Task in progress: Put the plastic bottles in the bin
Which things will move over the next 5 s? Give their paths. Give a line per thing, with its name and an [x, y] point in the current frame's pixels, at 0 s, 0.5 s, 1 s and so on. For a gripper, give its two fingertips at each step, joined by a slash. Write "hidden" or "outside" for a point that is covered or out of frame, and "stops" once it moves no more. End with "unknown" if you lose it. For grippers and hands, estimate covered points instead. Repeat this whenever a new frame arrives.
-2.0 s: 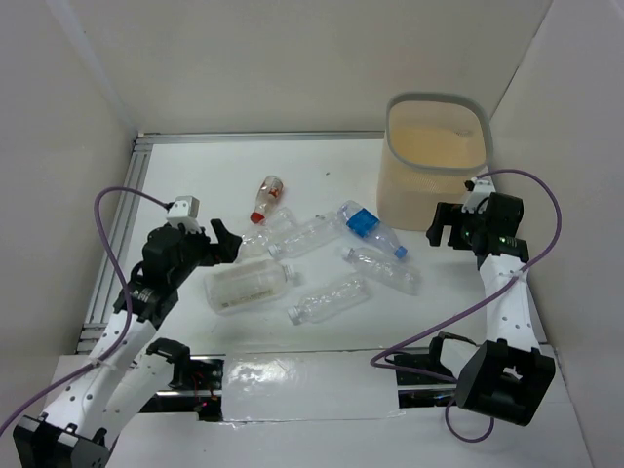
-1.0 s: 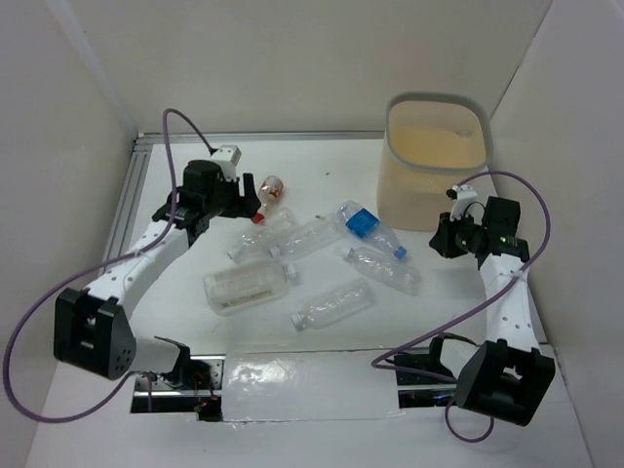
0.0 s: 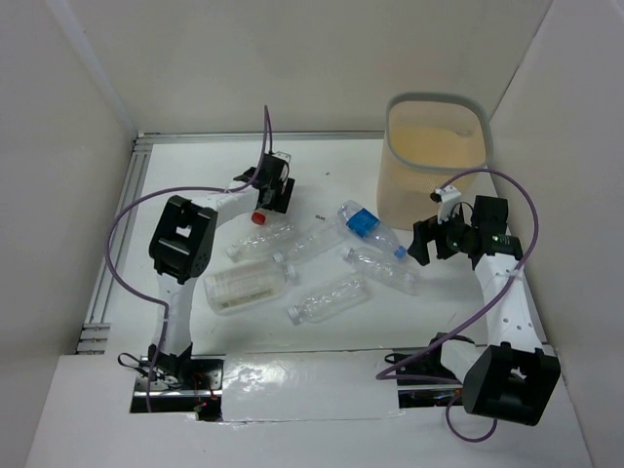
small bottle with red cap and label: [268, 200] [270, 201] [329, 156] [381, 121] [415, 116] [419, 133] [430, 165] hidden hidden hidden hidden
clear bottle with white cap: [381, 269] [381, 269] [381, 269] [381, 269] [382, 269] [383, 269] [381, 268] [380, 268] [376, 268] [367, 241] [367, 165]
clear bottle with white cap: [329, 299] [335, 310] [335, 308] [330, 302] [331, 304] [335, 310] [331, 303] [332, 303] [335, 308] [334, 310] [334, 315]
robot's left gripper: [256, 199]/[280, 206] [260, 197]/[279, 203] [312, 151]/[334, 157] [375, 105]/[392, 109] [414, 112]/[427, 113] [405, 113]/[429, 115] [380, 113]/[409, 120] [266, 207]/[298, 216] [247, 258]/[278, 272] [308, 295]/[325, 326] [314, 291]/[332, 321]
robot's right gripper: [409, 250]/[435, 237] [410, 250]/[431, 238] [412, 250]/[413, 249] [413, 250]/[415, 247] [413, 253]/[417, 248] [407, 259]/[423, 243] [398, 268]/[415, 247] [389, 279]/[402, 253] [382, 284]/[389, 265] [375, 260]/[381, 239] [365, 182]/[379, 161]

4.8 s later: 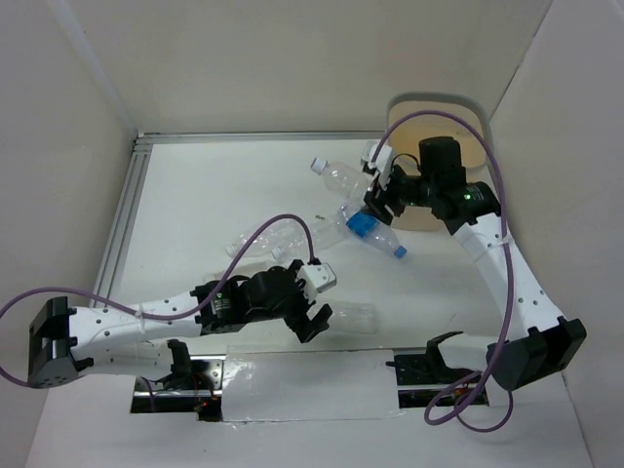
clear bottle with white cap: [351, 182] [402, 128] [418, 148] [420, 172] [421, 175] [421, 175] [421, 175] hidden hidden hidden hidden
clear bottle with white cap: [336, 317] [330, 312] [327, 308] [328, 306] [349, 248] [379, 148] [407, 110] [417, 122] [419, 154] hidden hidden
robot's left gripper: [311, 294]/[328, 324] [323, 294]/[337, 326] [329, 291]/[339, 324] [339, 303]/[343, 320] [356, 263]/[366, 281] [370, 143]/[387, 156] [406, 102]/[415, 105] [410, 118]/[425, 120] [408, 108]/[426, 110] [306, 133]/[330, 148] [243, 247]/[273, 258]
robot's right gripper: [362, 208]/[371, 185] [401, 138]/[425, 123] [425, 143]/[460, 129] [417, 180]/[440, 158] [453, 177]/[453, 177] [439, 216]/[439, 216] [423, 257]/[423, 257] [413, 272]/[434, 248] [403, 272]/[422, 247] [384, 273]/[398, 245] [367, 265]/[379, 237]

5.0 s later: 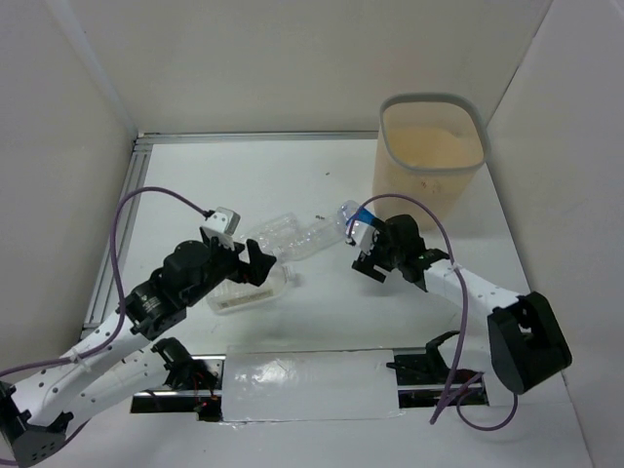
bottle with blue cap and label: [371, 229] [371, 229] [369, 231] [369, 236] [366, 166] [413, 116] [424, 149] [418, 172] stops
clear bottle with white cap: [309, 239] [309, 239] [307, 241] [298, 258] [300, 257] [303, 253] stops
robot's left gripper: [245, 246]/[275, 256] [237, 261]/[267, 278] [243, 256]/[271, 279] [248, 253]/[270, 282] [250, 260]/[266, 292] [248, 259]/[263, 291] [249, 254]/[266, 284] [239, 227]/[265, 249] [225, 220]/[256, 232] [218, 228]/[249, 237] [216, 232]/[247, 241]
robot's right gripper: [367, 266]/[380, 238] [356, 243]/[370, 218] [354, 242]/[364, 224] [358, 257]/[362, 246] [340, 186]/[345, 172] [390, 93]/[403, 81] [409, 117]/[443, 96] [352, 204]/[359, 166] [326, 286]/[320, 251] [307, 294]/[302, 263] [293, 294]/[287, 264]

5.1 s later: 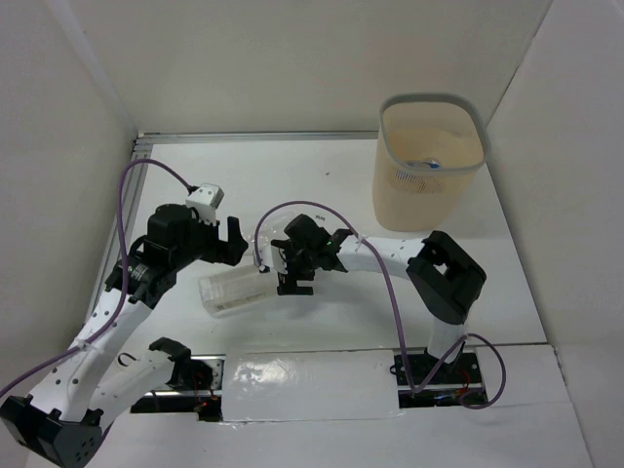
large square clear bottle: [245, 288] [245, 288] [240, 286] [236, 281] [269, 219] [328, 140] [389, 90] [417, 126] [423, 154] [422, 163] [422, 163]
clear bottle with white cap: [302, 252] [302, 252] [302, 252] [305, 254] [304, 257] [303, 252] [301, 246] [303, 248] [304, 250] [305, 251] [333, 211]
robot's left gripper: [216, 234]/[247, 243] [213, 237]/[244, 245] [210, 239]/[242, 247] [211, 240]/[243, 247] [203, 214]/[234, 226] [235, 221]/[261, 236] [270, 242]/[293, 262] [287, 233]/[310, 257] [299, 226]/[319, 251] [307, 244]/[319, 261] [330, 207]/[341, 220]
robot's right gripper: [290, 292]/[286, 262] [286, 289]/[282, 259] [279, 284]/[276, 265] [280, 286]/[276, 271] [310, 231]/[311, 215] [362, 164]/[372, 152] [399, 132]/[414, 122] [425, 148]/[458, 133] [431, 147]/[464, 122] [423, 162]/[450, 134] [439, 154]/[449, 146]

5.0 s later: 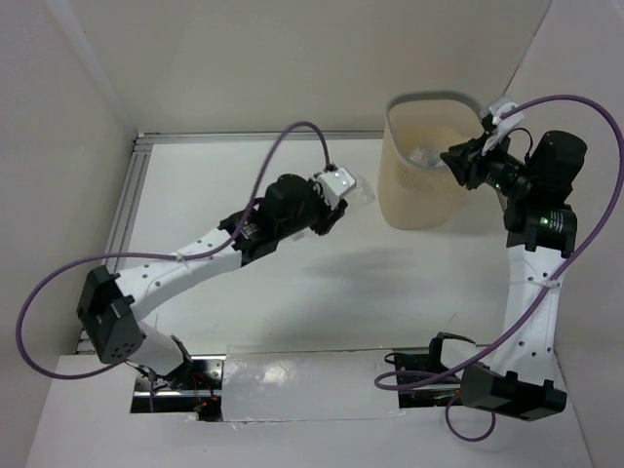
clear bottle with white cap: [335, 208] [375, 121] [413, 90] [415, 115] [414, 131] [411, 130] stops
clear bottle with white cap: [263, 235] [263, 237] [263, 237] [263, 237] [263, 236] [264, 234] [263, 235] [263, 237] [263, 237] [267, 239] [290, 203]
robot's left gripper: [332, 199]/[343, 212] [368, 109]/[381, 119] [407, 81]/[415, 88] [414, 109]/[433, 119] [403, 103]/[426, 114] [257, 166]/[286, 181] [206, 262]/[236, 265] [186, 273]/[218, 269] [186, 273]/[217, 270] [185, 272]/[215, 271] [190, 270]/[219, 273]
robot's right gripper: [443, 152]/[450, 147] [456, 168]/[456, 168] [444, 203]/[444, 203] [440, 215]/[442, 214] [408, 240]/[432, 214] [348, 267]/[352, 235] [301, 245]/[306, 215] [289, 243]/[284, 212] [275, 242]/[266, 213] [280, 246]/[270, 233] [278, 225]/[276, 207]

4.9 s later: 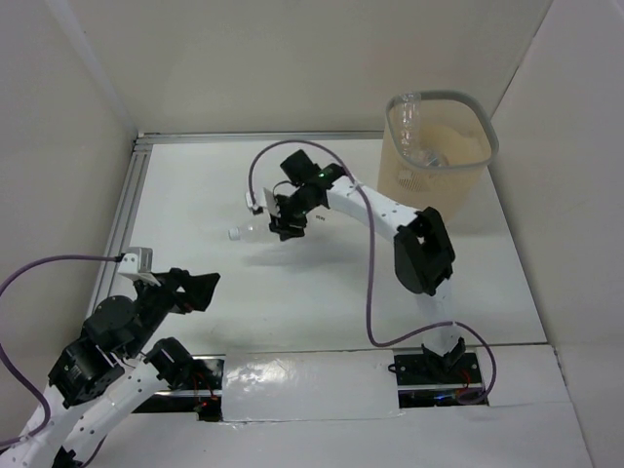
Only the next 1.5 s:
clear bottle with white cap: [269, 224] [379, 111] [444, 107] [448, 136]
robot's left gripper: [189, 271]/[218, 272] [208, 263]/[237, 271] [236, 254]/[263, 266] [247, 250]/[273, 264]
robot's right gripper: [281, 237]/[278, 220] [368, 110]/[385, 93] [450, 131]/[469, 123] [439, 137]/[470, 124]

